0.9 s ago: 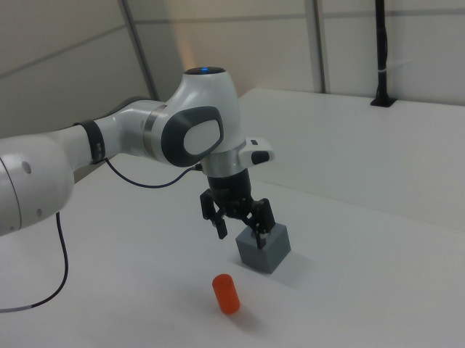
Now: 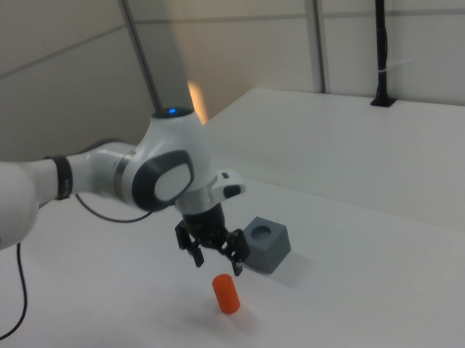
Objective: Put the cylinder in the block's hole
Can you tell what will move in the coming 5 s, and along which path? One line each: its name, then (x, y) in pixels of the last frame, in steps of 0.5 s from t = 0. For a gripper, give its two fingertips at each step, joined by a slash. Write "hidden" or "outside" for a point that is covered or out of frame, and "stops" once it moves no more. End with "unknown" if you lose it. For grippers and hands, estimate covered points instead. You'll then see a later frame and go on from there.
orange cylinder: (226, 294) (226, 294) (226, 291) (230, 280) (243, 249) (256, 218) (258, 217) (257, 223) (256, 228) stops
gripper: (239, 272)/(204, 264) (238, 284)/(203, 277) (239, 291)/(212, 287) (239, 271)/(221, 269) (249, 204)/(231, 200) (268, 210)/(251, 205) (268, 221)/(251, 216) (270, 225)/(246, 219) (266, 216)/(234, 208) (260, 218)/(227, 209) (263, 235)/(228, 225)

